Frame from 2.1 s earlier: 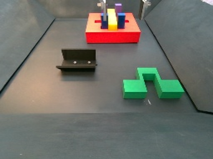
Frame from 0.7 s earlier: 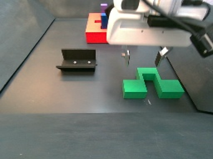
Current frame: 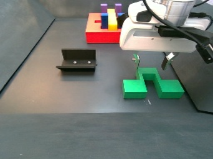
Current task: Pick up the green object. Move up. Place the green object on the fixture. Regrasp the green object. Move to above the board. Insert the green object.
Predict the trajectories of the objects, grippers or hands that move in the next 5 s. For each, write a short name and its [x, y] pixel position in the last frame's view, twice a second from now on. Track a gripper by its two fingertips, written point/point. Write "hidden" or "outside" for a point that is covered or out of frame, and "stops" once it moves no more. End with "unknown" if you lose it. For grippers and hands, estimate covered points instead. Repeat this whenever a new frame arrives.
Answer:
green arch-shaped block: [152, 85] [152, 85] [152, 85] [152, 85] [152, 85] [152, 85] [155, 85] [156, 85] [157, 84] [159, 80] [162, 74]
gripper: [135, 67]/[161, 68] [134, 70]/[160, 71] [135, 74]/[160, 74] [135, 76]/[159, 77] [135, 76]/[159, 76] [135, 76]/[160, 77] [142, 77]/[153, 77] [143, 77]/[154, 77] [144, 76]/[155, 76] [143, 70]/[155, 70] [147, 66]/[159, 66]

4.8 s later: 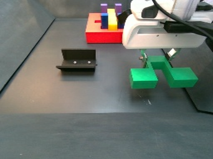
green arch-shaped block: [162, 74] [163, 74] [149, 68] [135, 57] [119, 45] [102, 40] [85, 34] [71, 31] [61, 29] [53, 28] [59, 31]
gripper: [147, 65]/[158, 65] [147, 66]/[159, 66] [134, 60]/[146, 61] [121, 48]/[135, 47] [107, 36]/[121, 35] [91, 29]/[105, 30] [77, 24]/[91, 26] [68, 21]/[81, 22] [57, 17]/[71, 20] [48, 14]/[61, 17] [56, 18]/[68, 19]

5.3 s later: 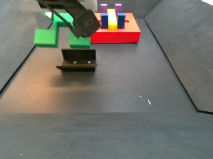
green arch-shaped block: [63, 33] [69, 40] [73, 46] [75, 48] [76, 50] [77, 52] [79, 54] stops
gripper: [58, 22]/[70, 23] [64, 30]/[76, 30] [69, 34]/[80, 35] [70, 35]/[81, 36] [72, 37]/[83, 38] [73, 40]/[83, 41] [74, 43]/[85, 44] [67, 42]/[91, 43] [64, 32]/[89, 34] [62, 30]/[88, 33] [62, 31]/[88, 33]

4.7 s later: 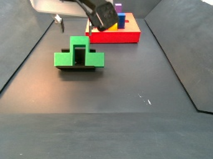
gripper: [62, 30]/[88, 33] [62, 31]/[87, 34] [63, 30]/[88, 33] [64, 29]/[89, 32] [63, 34]/[87, 35] [64, 34]/[89, 35] [67, 38]/[91, 38] [67, 40]/[91, 40] [66, 44]/[90, 44] [67, 46]/[91, 46] [74, 46]/[85, 46]

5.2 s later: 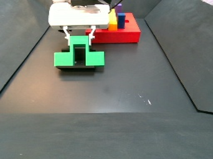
green arch-shaped block: [79, 53] [80, 53] [79, 52] [73, 28] [68, 3] hidden hidden hidden hidden hidden [113, 0]
gripper: [74, 46]/[85, 46] [74, 45]/[85, 45] [74, 46]/[85, 45] [67, 20]/[79, 20] outside outside outside outside outside outside outside

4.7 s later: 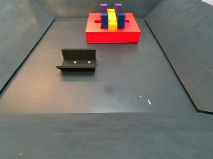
green arch-shaped block: hidden [113, 0] [113, 1] [113, 2] [114, 3] [114, 3] [111, 3] [112, 5] [112, 6] [112, 7] [112, 8]

